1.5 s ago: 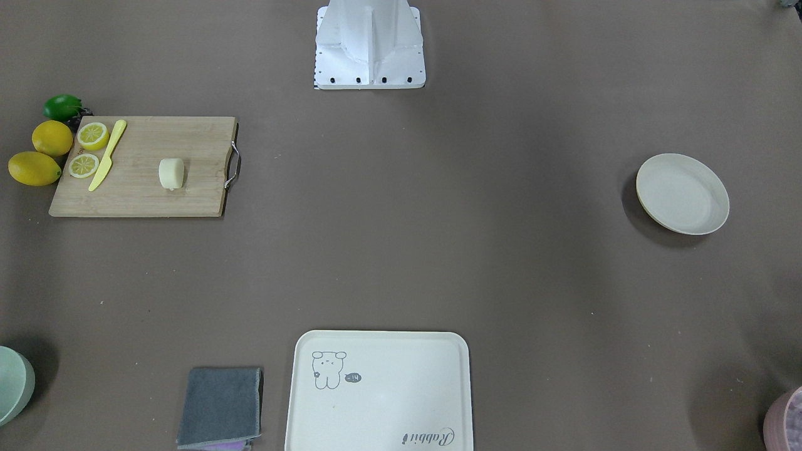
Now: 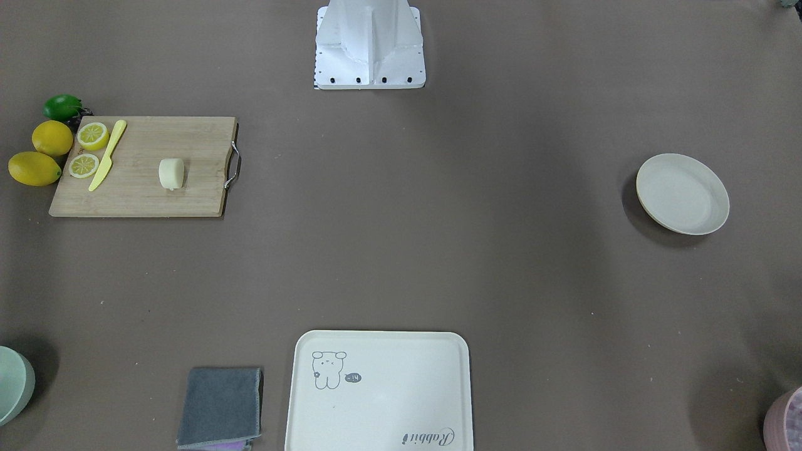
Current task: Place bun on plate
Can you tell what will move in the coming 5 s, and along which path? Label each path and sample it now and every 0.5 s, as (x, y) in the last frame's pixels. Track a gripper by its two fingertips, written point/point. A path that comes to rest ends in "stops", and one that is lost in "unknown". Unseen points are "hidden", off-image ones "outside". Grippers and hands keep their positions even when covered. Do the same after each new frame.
round cream plate: (683, 194) (683, 194) (683, 194) (683, 194) (683, 194) (683, 194) (682, 196) (681, 199) (654, 216) (621, 236) (571, 245)
robot's left gripper: outside outside outside outside/(793, 231) (790, 231)/(752, 220) (757, 224)/(724, 211) (746, 222)/(716, 210) (727, 221)/(720, 217) (715, 226)/(712, 224) (680, 255)/(679, 254) (570, 261)/(568, 261)

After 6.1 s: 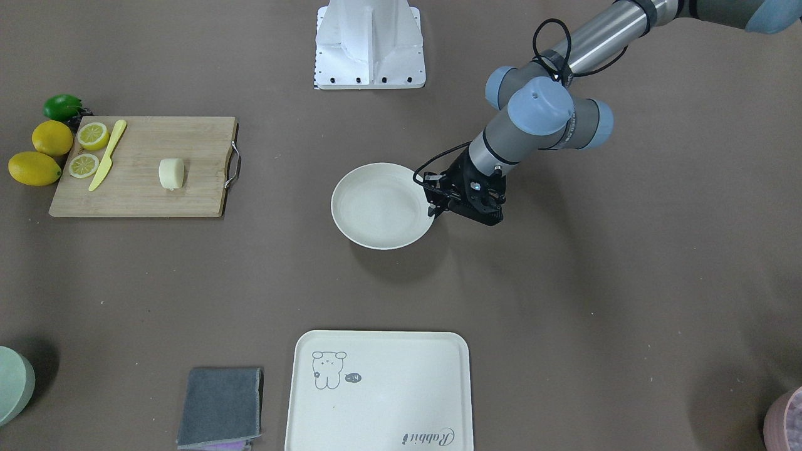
robot's left gripper: (433, 211)/(430, 210) (444, 209)/(419, 197) (515, 242)/(474, 227) (674, 287)/(626, 270) (740, 292)/(688, 273) (757, 285)/(704, 266) (776, 281)/(722, 262) (788, 277)/(734, 259) (790, 275)/(736, 257) (790, 263)/(736, 245) (791, 264)/(736, 247)
robot's right gripper: outside outside outside outside (74, 237)/(16, 242) (152, 197)/(101, 202) (187, 178)/(139, 184) (192, 173)/(146, 178) (190, 169)/(146, 174) (180, 172)/(166, 173) (180, 172)/(174, 173)

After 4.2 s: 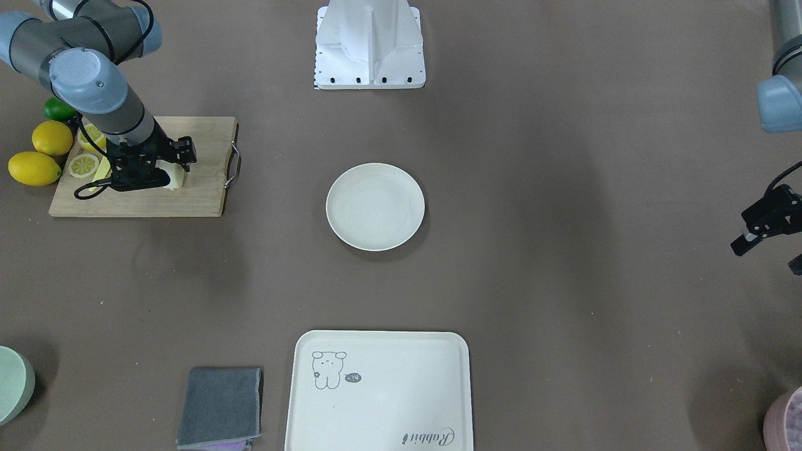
white bun: (172, 173) (174, 175) (181, 177) (248, 183) (303, 187) (339, 189) (375, 190) (378, 193) stops
robot's left gripper: (790, 270)/(736, 252) (790, 263)/(736, 245) (791, 265)/(736, 248) (781, 266)/(726, 248) (764, 267)/(711, 249) (762, 267)/(708, 249) (762, 266)/(709, 249) (762, 265)/(709, 247) (764, 265)/(711, 247) (794, 268)/(739, 253) outside
robot's right gripper: (190, 169)/(150, 173) (177, 172)/(171, 173) (184, 174)/(178, 174) (239, 182)/(235, 183) (316, 190)/(312, 192) (361, 207)/(357, 209) (382, 194)/(378, 196) (396, 179)/(365, 200) (394, 179)/(355, 205) (330, 230)/(283, 253) (143, 286)/(80, 310)

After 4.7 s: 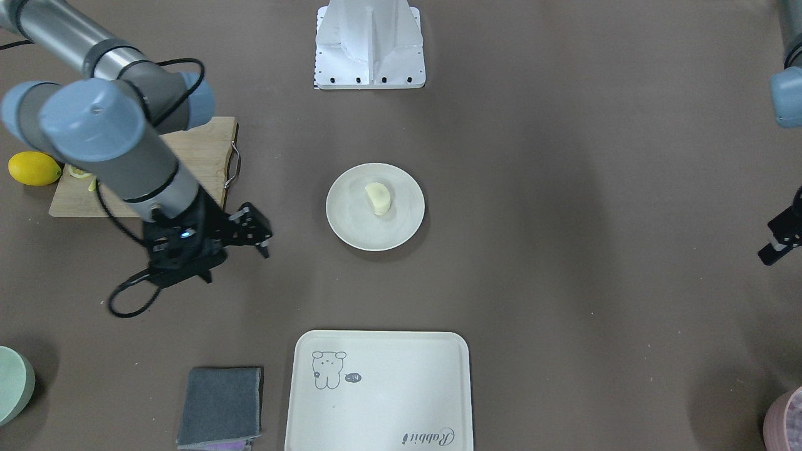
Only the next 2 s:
robot's left gripper: outside/(766, 260) outside outside outside outside
robot's right gripper: (268, 258)/(215, 280) (39, 295)/outside outside outside outside

